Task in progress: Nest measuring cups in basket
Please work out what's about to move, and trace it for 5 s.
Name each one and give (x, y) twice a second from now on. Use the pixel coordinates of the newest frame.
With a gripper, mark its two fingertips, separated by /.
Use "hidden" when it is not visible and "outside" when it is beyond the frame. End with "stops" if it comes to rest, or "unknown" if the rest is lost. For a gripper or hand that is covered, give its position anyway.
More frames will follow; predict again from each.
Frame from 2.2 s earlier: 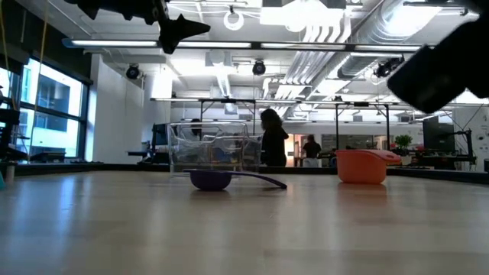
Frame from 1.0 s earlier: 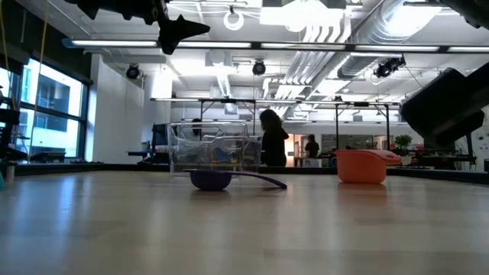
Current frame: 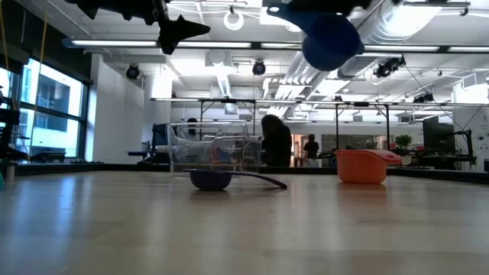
blue measuring cup: (325, 37) (362, 94) (367, 126) (360, 141) (357, 158) (356, 161) (357, 161) (359, 161) stops
robot's left gripper: (210, 30)/outside (210, 32)/(208, 2) (210, 34)/(210, 6) (210, 35)/(210, 8) (210, 36)/(210, 8) (210, 36)/(210, 9) (208, 45)/(214, 22) (208, 46)/(214, 24) (215, 54)/(223, 29) (287, 109)/(288, 109) (334, 140)/(334, 140)
robot's right gripper: (292, 8)/(292, 9) (340, 90)/(340, 90) (349, 109)/(349, 109) (341, 113)/(344, 120) (343, 117)/(347, 126) (325, 104)/(326, 105) (308, 141)/(308, 141) (319, 158)/(319, 158) (336, 159)/(336, 159) (334, 155)/(334, 155) (334, 155)/(334, 155)

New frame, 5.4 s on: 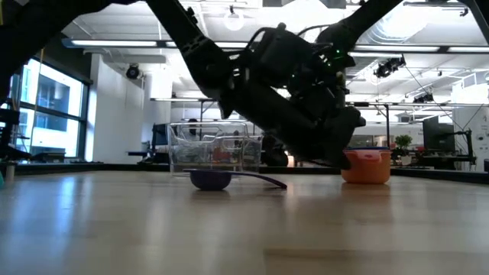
blue measuring cup: (362, 161) (366, 161) (370, 161) (373, 161) (374, 161) (377, 161) (386, 161) (393, 161) (400, 161) (407, 160) (413, 160)
orange measuring cup: (366, 168) (370, 168) (374, 168) (376, 168) (377, 168) (379, 168) (384, 168) (389, 168) (394, 168) (399, 169) (404, 169)
pink measuring cup: (366, 163) (369, 163) (373, 163) (375, 163) (376, 163) (377, 163) (383, 163) (387, 163) (391, 163) (396, 163) (401, 163)
robot's left gripper: (350, 166)/(350, 166) (357, 160)/(357, 160) (360, 158)/(360, 158) (360, 157)/(360, 157) (360, 157)/(360, 157) (360, 157)/(360, 157) (360, 157)/(360, 157) (360, 157)/(360, 157) (359, 157)/(359, 157) (361, 157)/(361, 157) (364, 157)/(364, 157)
robot's right gripper: (331, 155)/(331, 155) (340, 155)/(340, 155) (355, 153)/(355, 153) (376, 144)/(376, 144) (355, 153)/(355, 153) (365, 160)/(365, 160) (394, 154)/(394, 154) (388, 136)/(388, 136) (383, 162)/(383, 162) (406, 162)/(406, 162) (431, 162)/(431, 162)

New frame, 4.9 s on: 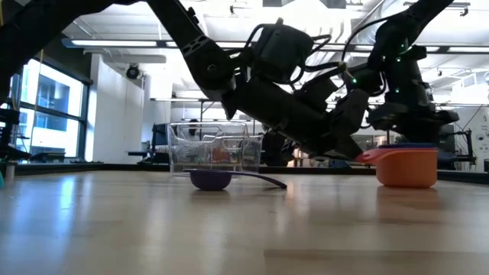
blue measuring cup: (412, 160) (419, 160) (421, 160) (421, 160) (400, 159) (373, 159) (357, 158) (357, 158) (355, 158) stops
orange measuring cup: (403, 169) (408, 169) (409, 169) (409, 169) (391, 167) (370, 165) (357, 163) (357, 163) (355, 163) stops
pink measuring cup: (400, 163) (405, 163) (406, 163) (406, 163) (390, 162) (370, 161) (358, 160) (358, 160) (357, 160) stops
robot's left gripper: (364, 157)/(364, 157) (362, 159)/(362, 159) (348, 141)/(355, 129) (352, 165)/(368, 135) (365, 166)/(379, 143) (370, 157)/(370, 156) (371, 157)/(371, 157) (370, 158)/(370, 158) (364, 157)/(364, 157) (368, 157)/(368, 157) (363, 157)/(363, 157)
robot's right gripper: (428, 162)/(428, 162) (430, 151)/(430, 151) (419, 129)/(419, 129) (417, 128)/(417, 128) (415, 128)/(415, 128) (413, 128)/(413, 128) (353, 118)/(353, 118) (344, 157)/(344, 157) (371, 146)/(371, 146) (348, 162)/(348, 162) (368, 161)/(368, 161)

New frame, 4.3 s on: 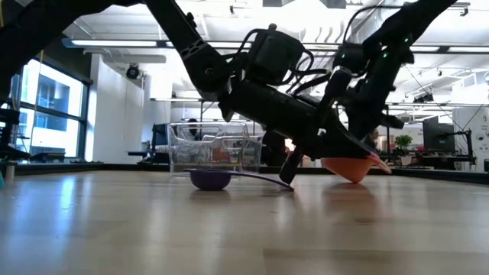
blue measuring cup: (353, 158) (353, 158) (351, 158) (351, 158) (351, 159) (343, 159) (338, 160) stops
orange measuring cup: (353, 163) (353, 163) (349, 163) (349, 163) (347, 163) (341, 164) (335, 167) stops
pink measuring cup: (355, 160) (355, 160) (352, 160) (351, 160) (349, 160) (343, 161) (338, 163) stops
robot's left gripper: (368, 157)/(368, 157) (365, 158)/(365, 158) (364, 157)/(364, 157) (363, 158)/(363, 158) (362, 158)/(362, 158) (360, 157)/(363, 153) (356, 156)/(366, 137) (358, 174)/(359, 173) (357, 145)/(357, 145) (359, 150)/(359, 150) (355, 154)/(355, 154)
robot's right gripper: (350, 147)/(350, 147) (364, 160)/(364, 160) (361, 158)/(361, 158) (360, 169)/(360, 169) (375, 165)/(375, 165) (375, 163)/(375, 163) (374, 152)/(374, 152) (381, 161)/(381, 161) (375, 160)/(375, 160) (369, 158)/(369, 158) (362, 155)/(362, 155)

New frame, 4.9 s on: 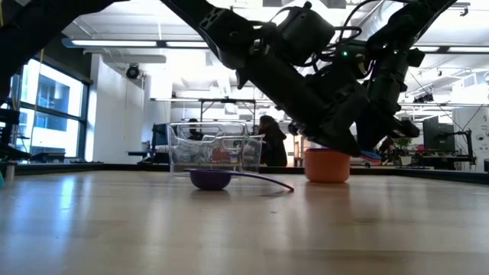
yellow measuring cup: hidden hidden hidden hidden hidden hidden hidden hidden (212, 0) (231, 18) (254, 40)
robot's left gripper: (356, 153)/(356, 153) (319, 153)/(319, 153) (236, 91)/(236, 91) (86, 70)/(63, 42) outside outside outside outside outside (250, 11)/(250, 11) (267, 23)/(267, 23)
robot's right gripper: (362, 155)/(362, 155) (369, 158)/(369, 158) (366, 158)/(366, 158) (364, 158)/(364, 158) (362, 157)/(362, 157) (360, 157)/(360, 157) (360, 157)/(360, 157) (358, 156)/(358, 156) (345, 135)/(345, 135) (299, 31)/(299, 34) (280, 15)/(281, 41)

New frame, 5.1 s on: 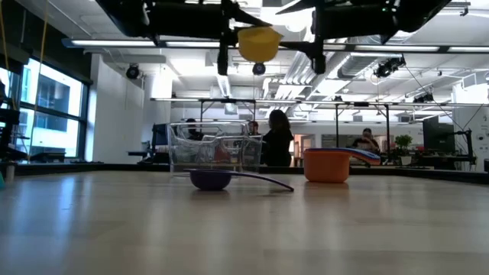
yellow measuring cup: (258, 44) (262, 48) (262, 53) (294, 64) (340, 86) (340, 103) (335, 117) (330, 131) (330, 142) (332, 149) (332, 156)
robot's left gripper: (272, 27)/(272, 27) (274, 32)/(274, 32) (274, 36)/(274, 36) (272, 40)/(274, 26) (248, 28)/(249, 9) (247, 31)/(249, 13) (246, 34)/(249, 16) (246, 34)/(249, 17) (246, 34)/(249, 16) (246, 35)/(249, 18) (263, 50)/(266, 37)
robot's right gripper: (274, 16)/(275, 42) (262, 20)/(262, 39) (262, 30)/(262, 35) (271, 39)/(271, 39) (342, 65)/(342, 65) (357, 94)/(357, 94) (350, 108)/(350, 108) (341, 119)/(341, 119) (337, 116)/(341, 126) (343, 123)/(353, 141) (348, 111)/(352, 116)

